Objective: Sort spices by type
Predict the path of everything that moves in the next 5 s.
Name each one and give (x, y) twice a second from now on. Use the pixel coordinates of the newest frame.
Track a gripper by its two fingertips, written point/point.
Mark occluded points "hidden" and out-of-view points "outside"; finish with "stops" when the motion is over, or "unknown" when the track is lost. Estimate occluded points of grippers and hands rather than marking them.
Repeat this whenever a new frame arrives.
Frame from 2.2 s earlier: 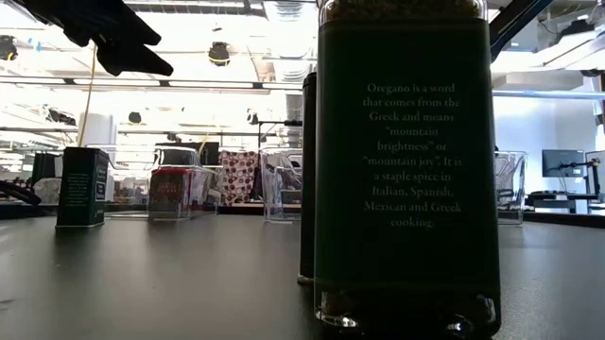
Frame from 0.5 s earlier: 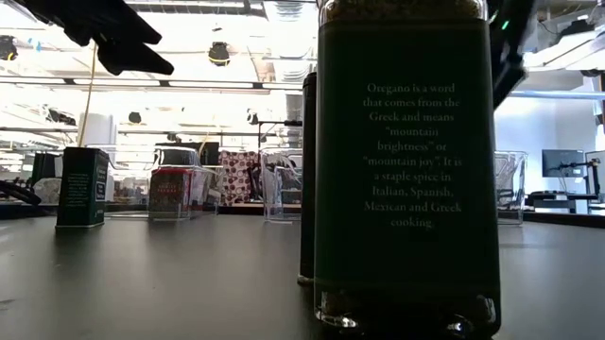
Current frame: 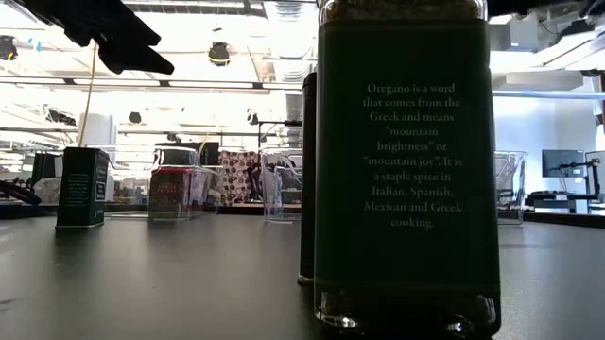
dark green spice tin: (83, 187) (83, 187) (83, 187) (83, 187) (83, 187) (83, 187) (99, 174) (119, 158) (163, 131) (282, 90) (309, 156)
robot's left gripper: (172, 67)/(158, 41) (172, 68)/(158, 42) (170, 77)/(167, 44) (166, 90)/(190, 68) (139, 108)/(185, 96) (63, 113)/(123, 118) (46, 146)/(105, 159) (59, 170)/(100, 173) (159, 112)/(179, 104) (274, 83)/(280, 76) (301, 131)/(300, 129)
robot's right gripper: (407, 2)/(410, 45) (305, 16)/(328, 45) (389, 83)/(422, 93) (479, 116)/(511, 121) (513, 147)/(532, 158) (537, 156)/(543, 164) (539, 156)/(543, 164) (543, 157)/(546, 165) (538, 155)/(541, 164) (494, 159)/(514, 167) (474, 156)/(503, 168)

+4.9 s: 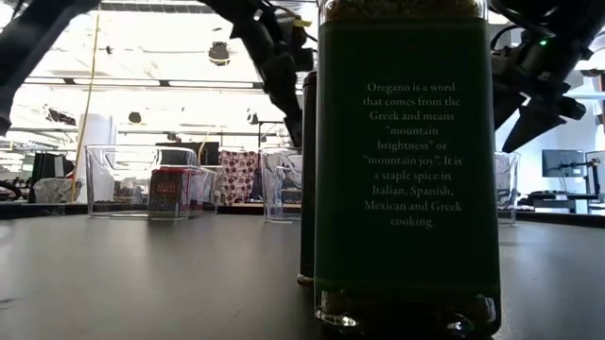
dark green spice tin: (311, 151) (300, 174) (297, 186) (297, 189) (297, 192) stops
robot's left gripper: (300, 122)/(299, 119) (296, 163)/(294, 163) (292, 182)/(290, 183) (294, 181)/(293, 183) (296, 179)/(294, 183) (300, 171)/(299, 175) (296, 168)/(295, 172) (293, 136)/(294, 139) (311, 72)/(316, 63) (321, 69)/(329, 49) (255, 20)/outside
robot's right gripper: (474, 156)/(503, 167) (473, 156)/(504, 168) (472, 156)/(505, 168) (471, 156)/(504, 169) (472, 156)/(504, 169) (472, 156)/(504, 169) (473, 157)/(506, 171) (466, 123)/(491, 140) (477, 104)/(492, 126) (525, 37)/(511, 86) outside/(436, 39)

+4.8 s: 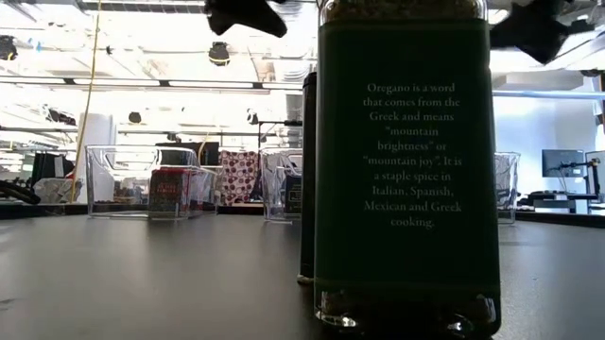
oregano jar with green label: (406, 161) (406, 161) (406, 161) (406, 161) (406, 161) (401, 160) (395, 160) (404, 109) (418, 47) hidden hidden
robot's left gripper: (287, 31)/(289, 2) (170, 20)/outside (90, 83)/(41, 44) (88, 82)/(38, 42) (88, 82)/(38, 42) (90, 82)/(40, 43) (90, 82)/(40, 42) (90, 82)/(40, 42) (90, 81)/(40, 43) (94, 78)/(45, 39) (103, 77)/(56, 40)
robot's right gripper: (490, 5)/(476, 64) outside outside outside outside outside (490, 98)/(284, 81) (468, 173)/(327, 161) outside outside (425, 91)/(422, 95)

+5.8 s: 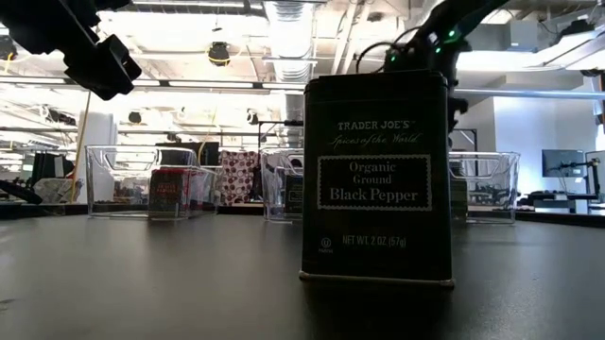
robot's left gripper: (122, 84)/(87, 52) (126, 86)/(95, 54) (127, 86)/(95, 54) (126, 86)/(94, 55) (126, 86)/(94, 55) (126, 86)/(94, 55) (127, 86)/(95, 55) (127, 86)/(95, 55) (131, 87)/(101, 58) stops
robot's right gripper: (424, 168)/(420, 169) (420, 189)/(415, 190) (419, 189)/(412, 189) (418, 188)/(412, 189) (417, 188)/(410, 189) (420, 194)/(412, 194) (419, 196)/(411, 195) (419, 196)/(411, 195) (419, 196)/(410, 195) (420, 189)/(411, 188) (426, 175)/(416, 177)

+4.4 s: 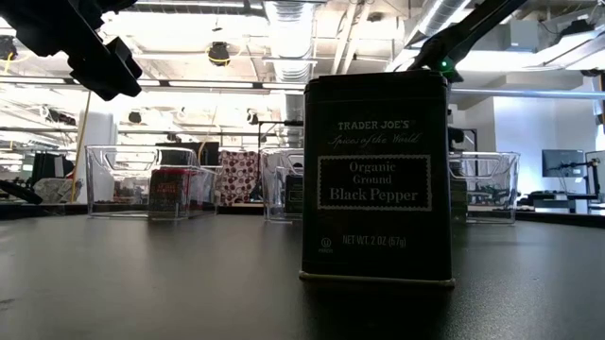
robot's right gripper: (421, 193)/(411, 192) (424, 179)/(414, 180) (424, 160)/(422, 164) (371, 110)/(379, 121) (309, 61)/(319, 83) (319, 57)/(333, 81) (473, 111)/(498, 130) outside outside outside outside

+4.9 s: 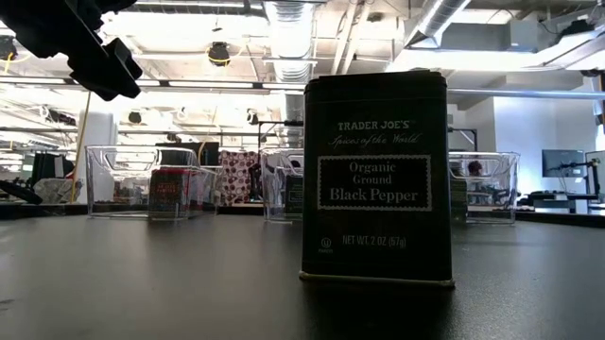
dark green spice tin: hidden hidden hidden hidden (365, 39) (322, 68) hidden hidden hidden hidden hidden
robot's left gripper: (131, 89)/(100, 60) (131, 89)/(101, 60) (131, 89)/(101, 60) (131, 88)/(100, 60) (147, 92)/(125, 68) (147, 93)/(125, 71) (151, 94)/(130, 72) (155, 94)/(138, 74) stops
robot's right gripper: outside outside outside (558, 37)/(573, 48) (347, 20)/(352, 30) (329, 105)/(329, 106) (333, 168)/(330, 168) (339, 193)/(337, 192) stops

